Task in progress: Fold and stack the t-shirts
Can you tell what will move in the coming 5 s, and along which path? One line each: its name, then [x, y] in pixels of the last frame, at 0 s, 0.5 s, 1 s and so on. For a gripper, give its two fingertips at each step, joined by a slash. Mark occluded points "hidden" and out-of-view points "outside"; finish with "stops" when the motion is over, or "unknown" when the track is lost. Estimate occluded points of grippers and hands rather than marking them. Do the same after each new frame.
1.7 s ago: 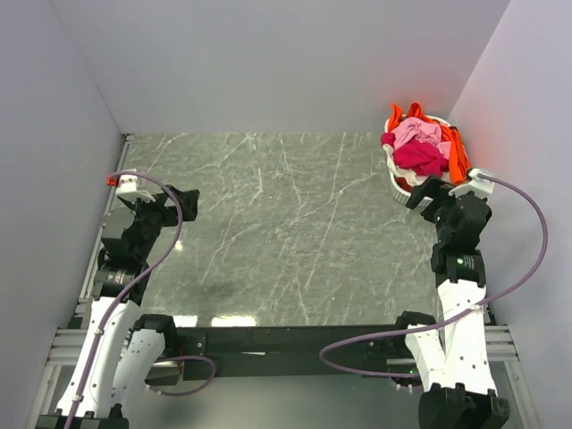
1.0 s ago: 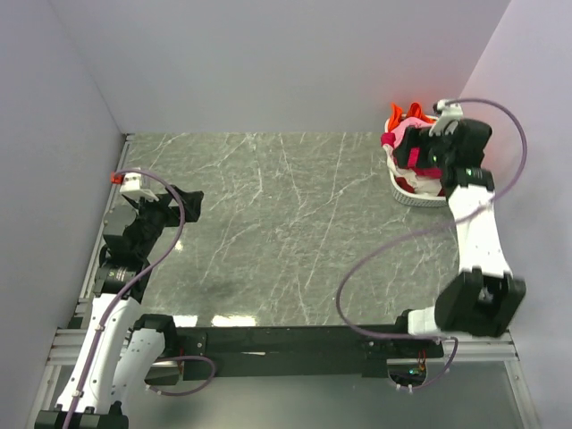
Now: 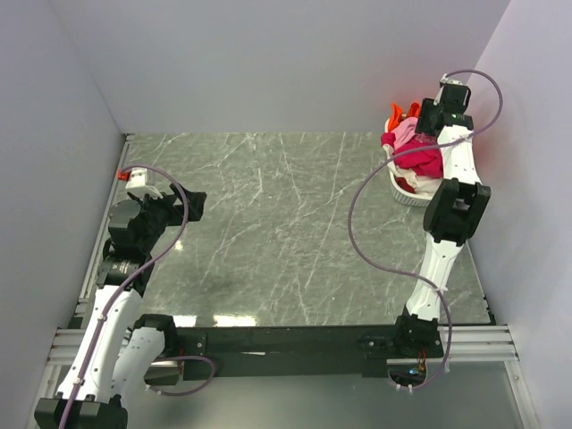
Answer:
pink t-shirt: [420, 137] [419, 135] [419, 132] [424, 121] [432, 118] [443, 116] [444, 110] [428, 100] [358, 123] [299, 187] [290, 207]
orange t-shirt: [438, 139] [438, 139] [438, 139] [436, 139] [436, 141] [437, 146] [438, 151] stops
robot's left gripper: [176, 195]/[204, 193] [176, 196]/[204, 193] [175, 195]/[203, 193] [175, 195]/[203, 192] [175, 195]/[203, 192] [175, 195]/[203, 193] [176, 195]/[203, 193] [175, 195]/[203, 193] [174, 194]/[202, 192] [177, 192]/[204, 192] [188, 193]/[214, 196]
robot's right gripper: [420, 129]/[437, 132] [427, 136]/[427, 136] [439, 116]/[439, 116] [453, 92]/[453, 92] [474, 85]/[474, 85] [498, 59]/[498, 59] [490, 55]/[490, 55] [469, 27]/[469, 27] [374, 58]/[374, 58] [307, 146]/[310, 144] [318, 184]/[338, 168]

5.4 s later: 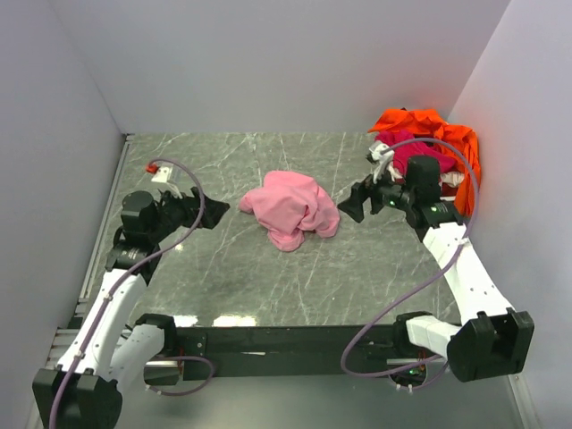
robot's left gripper: [205, 201]/[229, 205] [247, 213]/[269, 220] [270, 225]/[290, 231] [282, 224]/[298, 231] [286, 223]/[286, 223] [278, 218]/[278, 218] [273, 224]/[273, 224] [267, 227]/[267, 227] [265, 226]/[265, 226] [259, 222]/[259, 222] [247, 170]/[247, 170]
robot's right gripper: [338, 204]/[357, 186] [345, 204]/[363, 189] [344, 208]/[360, 195] [342, 211]/[357, 201] [336, 216]/[349, 206] [330, 221]/[343, 210] [327, 226]/[339, 213] [319, 234]/[329, 219] [312, 232]/[323, 221] [313, 220]/[313, 220] [325, 129]/[325, 129]

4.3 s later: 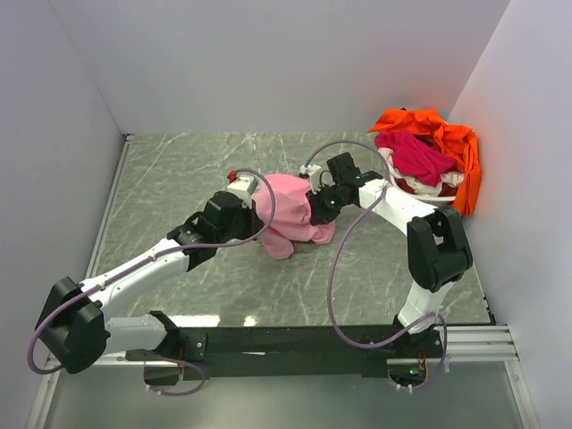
pink t-shirt: [291, 213] [293, 203] [295, 194] [296, 208] [297, 229] [298, 231] [297, 231] [297, 231] [303, 213] stops
robot's left gripper: [262, 224]/[262, 224] [251, 197]/[251, 197] [237, 153]/[237, 153] [261, 207]/[261, 207] [238, 207]/[257, 200] [222, 200]/[245, 198] [225, 228]/[247, 230] [220, 226]/[242, 228] [221, 224]/[244, 227] [264, 198]/[283, 204] [283, 196]/[294, 201]
robot's right gripper: [312, 223]/[312, 223] [317, 157]/[317, 157] [346, 132]/[346, 132] [347, 182]/[347, 182] [309, 181]/[319, 174] [311, 240]/[316, 224] [314, 255]/[318, 247] [310, 194]/[310, 194] [337, 130]/[355, 125] [329, 212]/[338, 199] [329, 238]/[336, 230]

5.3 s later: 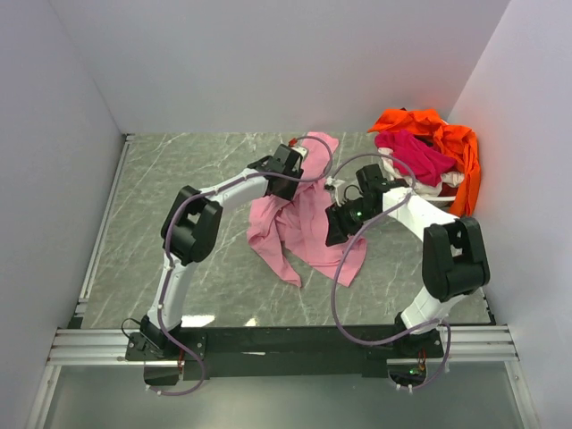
pink t-shirt: [303, 214] [303, 214] [294, 213] [293, 213] [288, 214] [281, 214] [274, 214] [274, 214] [274, 214] [276, 198] [278, 176]
robot's left gripper: [281, 192]/[290, 196] [274, 194]/[276, 195] [261, 190]/[261, 190] [255, 182]/[255, 182] [231, 178]/[231, 178] [199, 187]/[204, 180] [227, 151]/[242, 151] [253, 167]/[265, 176] [260, 166]/[260, 166] [195, 114]/[195, 114] [186, 86]/[186, 86]
robot's right gripper: [326, 244]/[333, 238] [307, 253]/[315, 246] [313, 248]/[313, 248] [300, 244]/[308, 237] [308, 244]/[308, 244] [338, 214]/[338, 214] [339, 218]/[339, 218] [337, 221]/[337, 221] [337, 221]/[337, 221] [364, 174]/[364, 174] [407, 127]/[407, 127]

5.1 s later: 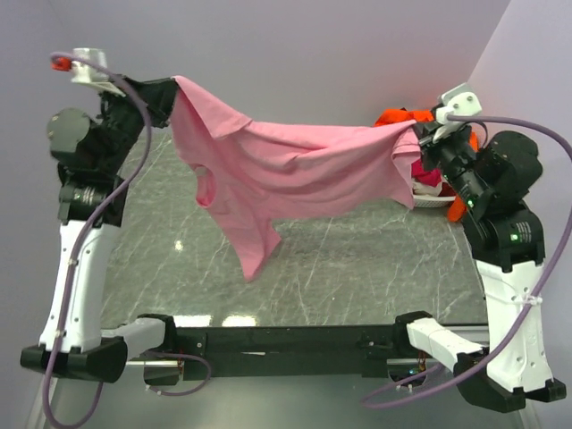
pink t-shirt: [279, 170] [285, 205] [279, 238] [257, 247] [256, 248] [256, 248] [256, 248] [256, 248] [258, 248] [262, 248] [265, 248]
robot's left gripper: [178, 78]/[178, 78] [87, 82]/[87, 82] [198, 125]/[199, 125] [193, 162]/[207, 153] [193, 193]/[210, 189] [183, 200]/[208, 199] [180, 199]/[205, 198] [179, 200]/[204, 199] [179, 199]/[204, 198] [179, 198]/[204, 197] [187, 198]/[211, 198]
robot's right gripper: [416, 122]/[416, 122] [499, 119]/[499, 119] [382, 153]/[382, 153] [351, 213]/[363, 200] [338, 217]/[347, 208] [344, 252]/[353, 241] [340, 258]/[347, 249] [351, 259]/[356, 253] [359, 259]/[363, 254] [365, 259]/[369, 254] [371, 258]/[375, 254]

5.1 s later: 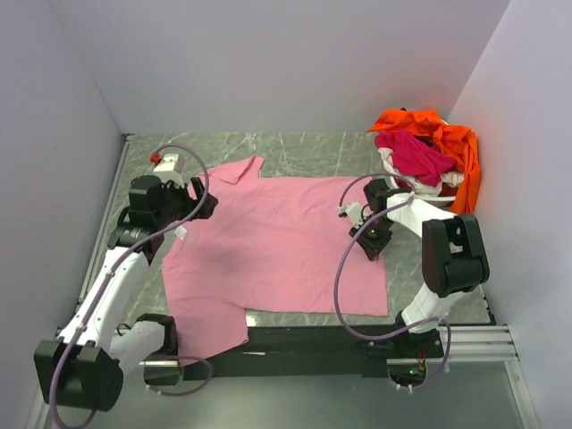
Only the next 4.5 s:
robot's left gripper: [193, 200]/[217, 200] [212, 178]/[235, 181] [230, 165]/[246, 175] [231, 170]/[242, 178] [230, 176]/[238, 182] [233, 175]/[235, 176] [219, 167]/[219, 167] [189, 154]/[189, 154] [188, 139]/[188, 139] [191, 140]/[191, 140]
robot's right gripper: [370, 259]/[375, 254] [346, 226]/[351, 219] [338, 227]/[343, 220] [337, 227]/[341, 221] [336, 228]/[341, 221] [337, 228]/[342, 221] [343, 217]/[350, 212] [357, 185]/[366, 181] [357, 173]/[366, 169] [352, 173]/[362, 170]

